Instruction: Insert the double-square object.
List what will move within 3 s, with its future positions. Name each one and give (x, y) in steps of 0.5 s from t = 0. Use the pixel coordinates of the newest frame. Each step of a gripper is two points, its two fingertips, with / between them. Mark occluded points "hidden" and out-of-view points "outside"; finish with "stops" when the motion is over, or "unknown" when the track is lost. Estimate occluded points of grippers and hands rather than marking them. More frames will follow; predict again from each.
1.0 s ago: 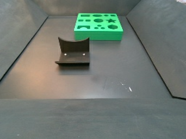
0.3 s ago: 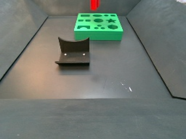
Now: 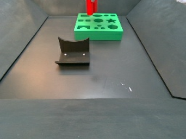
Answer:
red double-square peg: (92, 1) (86, 6) (84, 9) (84, 10) (82, 9) (82, 10) (83, 11)
robot gripper: (93, 1)/(87, 0) (85, 6)/(81, 4) (82, 10)/(80, 8) (80, 10)/(79, 7) (78, 9)/(78, 7) (78, 9)/(79, 7) (79, 10)/(80, 8)

